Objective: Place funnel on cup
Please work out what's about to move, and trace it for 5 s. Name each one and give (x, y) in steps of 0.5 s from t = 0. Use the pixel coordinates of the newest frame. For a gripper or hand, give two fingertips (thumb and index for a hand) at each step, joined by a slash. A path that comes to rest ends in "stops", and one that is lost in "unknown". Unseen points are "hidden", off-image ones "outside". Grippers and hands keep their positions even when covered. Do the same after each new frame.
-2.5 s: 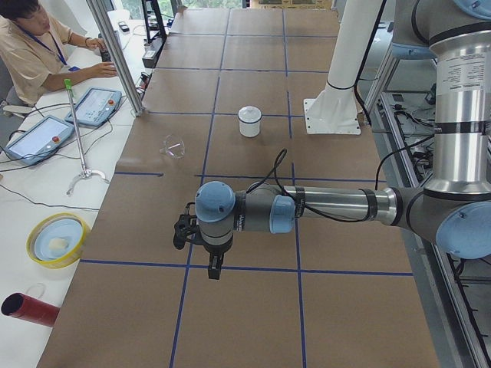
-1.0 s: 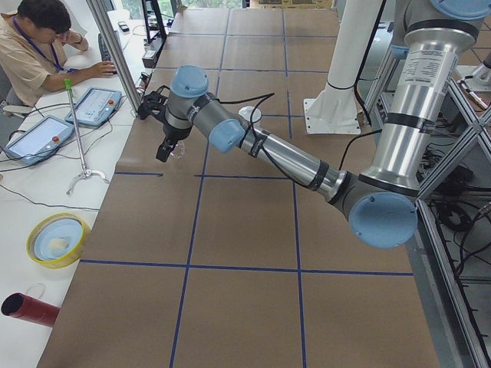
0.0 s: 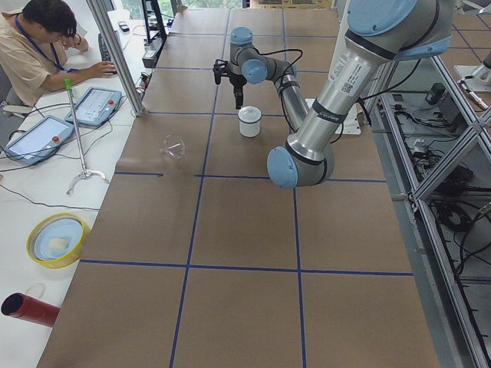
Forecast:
white round lid: (249, 113) (249, 113) (249, 113) (249, 113) (249, 113) (249, 113) (249, 113) (249, 113) (249, 113) (247, 118) (245, 138)
robot's left gripper: (238, 109)/(237, 95) (246, 113)/(243, 101) (248, 116)/(246, 105) (249, 115)/(247, 106) (252, 115)/(250, 106) (252, 115)/(251, 107) (252, 114)/(251, 106) (252, 113)/(251, 108) (249, 106)/(248, 101) (251, 117)/(250, 112) (247, 141)/(247, 135)

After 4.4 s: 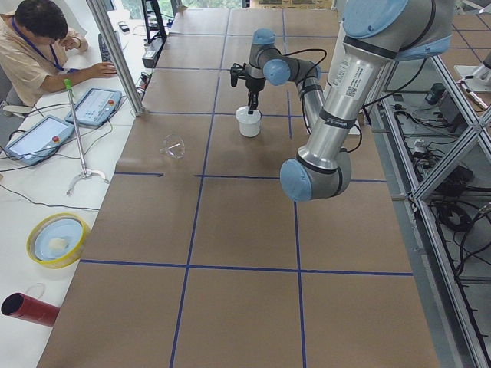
white round lid: (248, 114) (245, 135) (243, 151) (243, 152) stops
human hand on the left: (69, 41)/(62, 41) (69, 41)/(62, 41) (68, 41)/(61, 40) (65, 40)/(57, 38) (62, 40)/(52, 37) (62, 40)/(53, 39) (63, 41)/(56, 40) (62, 39)/(57, 35) (59, 50)/(59, 51) (58, 59)/(61, 64) (62, 57)/(62, 62)
human hand on the right: (110, 63)/(117, 66) (110, 63)/(117, 66) (110, 63)/(117, 66) (110, 63)/(117, 66) (110, 63)/(117, 66) (110, 63)/(117, 66) (110, 63)/(117, 66) (107, 61)/(114, 64) (97, 57)/(105, 59) (88, 53)/(95, 55) (79, 53)/(86, 53)
robot's left gripper: (250, 113)/(250, 108) (248, 137)/(248, 132) (245, 151)/(245, 145) (245, 153)/(245, 148) (244, 154)/(245, 144) (234, 138)/(233, 123) (218, 123)/(208, 106) (195, 130)/(182, 116) (178, 140)/(164, 128) (174, 145)/(161, 133) (171, 144)/(162, 136)

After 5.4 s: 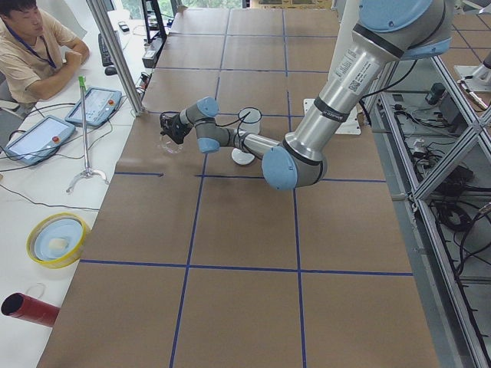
clear funnel: (171, 143) (188, 122) (205, 100) (228, 92) (248, 93) (246, 99) (246, 104) (251, 109) (250, 110) stops
human hand on the left: (67, 55)/(64, 60) (64, 55)/(60, 59) (61, 55)/(56, 59) (58, 35)/(57, 34) (54, 10)/(56, 2) (46, 11)/(43, 5) (42, 14)/(36, 7) stops
human hand on the right: (71, 53)/(77, 52) (65, 53)/(73, 54) (60, 54)/(68, 55) (65, 54)/(73, 56) (74, 54)/(81, 55) (74, 54)/(81, 55) (74, 53)/(81, 55) (74, 53)/(81, 54) (72, 52)/(80, 52) (70, 50)/(78, 50) (68, 49)/(76, 48)
robot's left gripper: (164, 134)/(163, 134) (163, 108)/(162, 108) (189, 85)/(189, 84) (229, 83)/(229, 82) (242, 87)/(242, 86) (240, 93)/(240, 93) (240, 99)/(240, 98) (247, 101)/(247, 101) (246, 105)/(246, 105) stops

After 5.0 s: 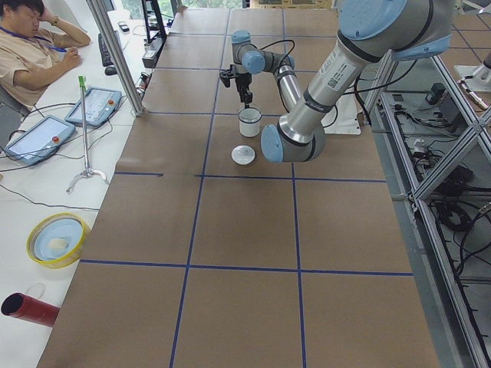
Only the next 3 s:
robot's left gripper: (247, 109)/(244, 103) (235, 111)/(234, 97) (200, 161)/(209, 146) (202, 250)/(211, 224) (231, 276)/(236, 247) stops

